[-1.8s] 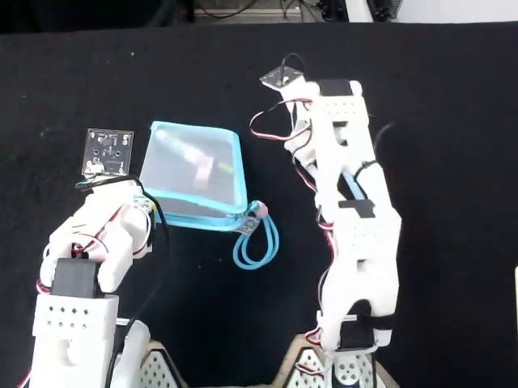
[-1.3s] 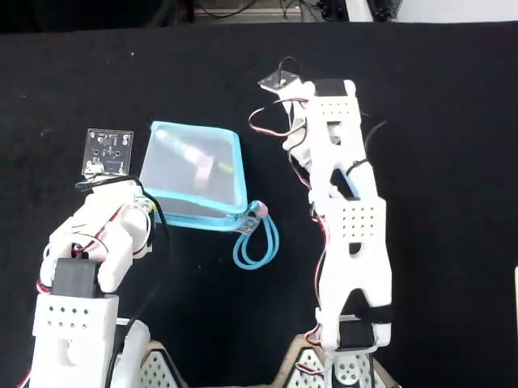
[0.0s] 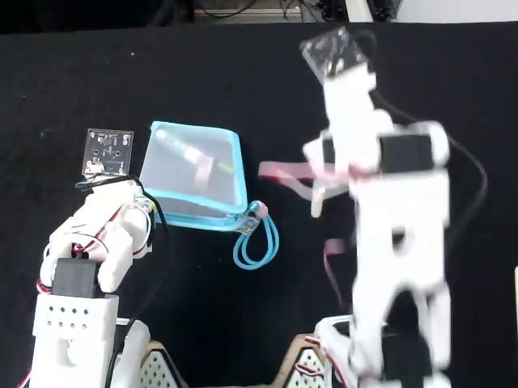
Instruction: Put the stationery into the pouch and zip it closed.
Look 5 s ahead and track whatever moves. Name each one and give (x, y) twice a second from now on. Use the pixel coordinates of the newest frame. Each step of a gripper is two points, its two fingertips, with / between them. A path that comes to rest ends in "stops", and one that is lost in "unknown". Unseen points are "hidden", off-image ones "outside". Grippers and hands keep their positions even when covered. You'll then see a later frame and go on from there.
white pen: (319, 183) (312, 196) (243, 226) (205, 223) (188, 210) (176, 195) (185, 182) stops
light blue pen: hidden (354, 187) (354, 187) (354, 187) (354, 187) (354, 187) (354, 187) (354, 187) (354, 187) (353, 183) (353, 169)
right gripper: (316, 159)/(330, 154) (316, 202)/(333, 191) (255, 242)/(267, 225) (209, 239)/(219, 223) (194, 236)/(203, 222) (196, 222)/(209, 203) (263, 180)/(296, 150) (330, 158)/(361, 148) (331, 157)/(352, 150) (334, 157)/(348, 152) (349, 137)/(360, 135)

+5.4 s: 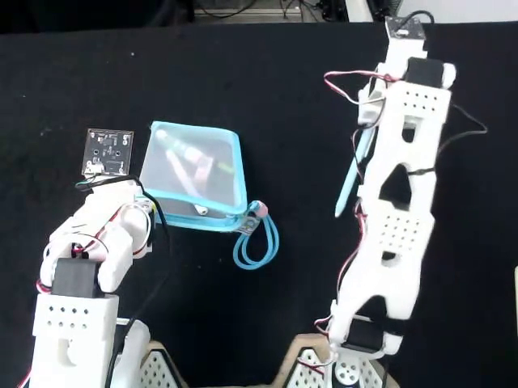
translucent pouch with blue zipper: (195, 176) (195, 176) (195, 176) (195, 176) (195, 176) (192, 174) (187, 171) (185, 170) stops
white pen: (185, 182) (185, 182) (185, 182) (185, 182) (185, 182) (183, 178) (178, 174) (176, 172) stops
light blue pen: (355, 168) (335, 176) (316, 196) (263, 224) (226, 222) (210, 205) (206, 201) (207, 201) (211, 195) (220, 190) (228, 193)
right gripper: (363, 128)/(375, 129) (343, 136)/(356, 137) (319, 167)/(335, 162) (271, 213)/(286, 199) (232, 220)/(244, 205) (212, 208)/(223, 196) (199, 224)/(206, 215) (191, 237)/(199, 224) (195, 231)/(214, 206) (208, 218)/(233, 191) (229, 201)/(256, 180)

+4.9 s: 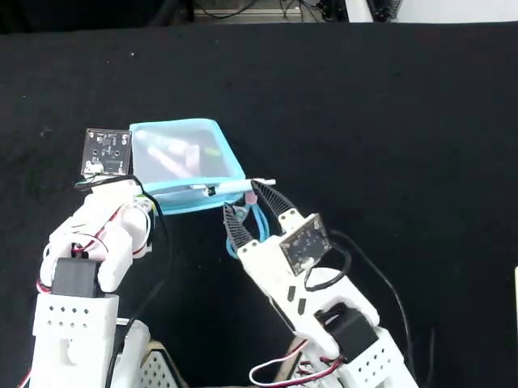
translucent pouch with blue zipper: (185, 167) (183, 169) (183, 169) (169, 169) (146, 170) (136, 168) stops
white pen: (176, 168) (174, 171) (174, 172) (161, 172) (138, 171) (128, 171) stops
light blue pen: (231, 187) (217, 216) (199, 291) (191, 326) (191, 326) hidden hidden (224, 276) (339, 231) (345, 215) (348, 213)
left gripper: (142, 198)/(147, 201) (140, 198)/(146, 201) (140, 198)/(146, 201) (124, 196)/(130, 199) (97, 192)/(103, 196) (89, 192)/(95, 196) stops
right gripper: (225, 203)/(252, 180) (243, 195)/(273, 177) (267, 206)/(297, 186) (244, 255)/(267, 231) (188, 327)/(198, 297) (185, 335)/(193, 310) (188, 331)/(193, 318) (220, 280)/(227, 270) (335, 236)/(346, 229) (337, 214)/(348, 207) (337, 207)/(348, 200)

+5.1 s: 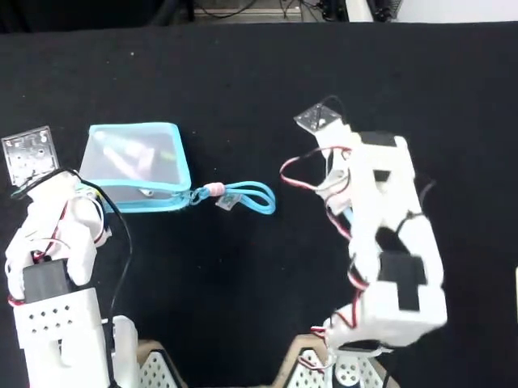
translucent pouch with blue zipper: (136, 168) (136, 168) (136, 168) (143, 167) (166, 170) (185, 177) (187, 177) (188, 178) (185, 179) stops
white pen: (128, 171) (128, 171) (128, 171) (135, 171) (157, 173) (175, 176) (177, 170) (178, 166) stops
light blue pen: (348, 213) (350, 213) (346, 210) hidden (273, 207) (247, 202) (216, 198) (192, 196) (197, 200) stops
left gripper: (89, 192)/(95, 196) (89, 192)/(95, 196) (89, 192)/(95, 196) (99, 193)/(105, 197) (123, 195)/(129, 198) (137, 195)/(142, 198) (136, 193)/(142, 196) (135, 190)/(141, 194) stops
right gripper: (337, 207)/(348, 200) (334, 201)/(349, 193) (325, 193)/(338, 185) (298, 197)/(313, 185) (265, 205)/(279, 189) (238, 203)/(252, 187) (209, 202)/(220, 188) (188, 207)/(198, 193) (208, 225)/(230, 200) (247, 221)/(288, 189) (222, 220)/(249, 195)

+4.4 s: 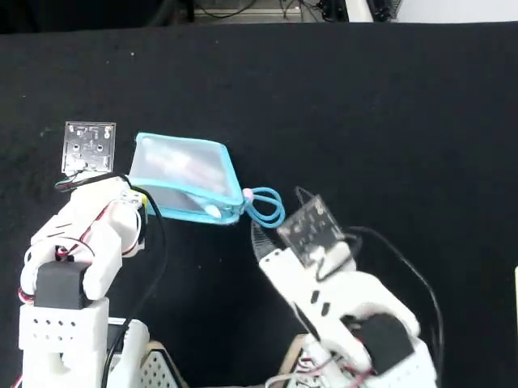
light blue pen: (197, 200) (197, 202) (196, 204) (196, 203) (195, 202) (188, 199) (178, 195) (171, 190) (173, 179) (174, 175) (174, 175)
right gripper: (253, 221)/(296, 188) (227, 220)/(257, 194) (202, 220)/(217, 200) (203, 224)/(217, 207) (205, 227)/(216, 214) (195, 225)/(206, 211) (181, 222)/(193, 206) (178, 221)/(191, 202) (216, 229)/(236, 205) (230, 228)/(253, 203) (228, 222)/(252, 197)

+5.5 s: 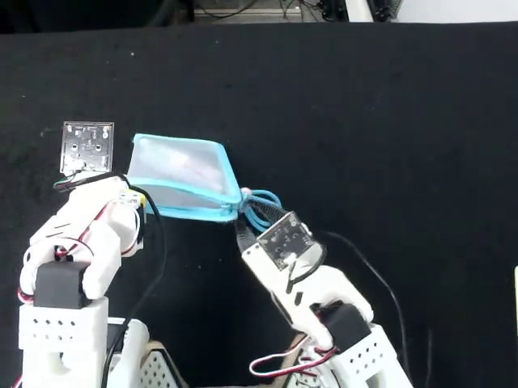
translucent pouch with blue zipper: (184, 178) (184, 178) (184, 179) (191, 188) (175, 188) (175, 187) (174, 187) (172, 188) (170, 189) stops
white pen: (179, 166) (179, 166) (179, 165) (189, 171) (178, 173) (178, 173) (177, 173) (175, 173) (173, 173) stops
light blue pen: (174, 175) (174, 175) (174, 174) (183, 180) (171, 180) (171, 180) (170, 180) (169, 180) (166, 180) stops
left gripper: (131, 189)/(137, 192) (132, 189)/(137, 192) (135, 189)/(140, 192) (144, 193)/(150, 196) (123, 190)/(129, 193) (123, 190)/(129, 193) (122, 191)/(128, 194) (120, 193)/(126, 196) (117, 195)/(123, 198) (114, 197)/(119, 200) (113, 198)/(119, 201)
right gripper: (237, 217)/(248, 201) (235, 223)/(252, 205) (227, 234)/(249, 204) (220, 247)/(243, 205) (227, 239)/(244, 217) (227, 242)/(236, 225) (211, 256)/(227, 233) (203, 260)/(220, 237) (201, 256)/(214, 237) (199, 252)/(209, 237) (202, 245)/(213, 230)

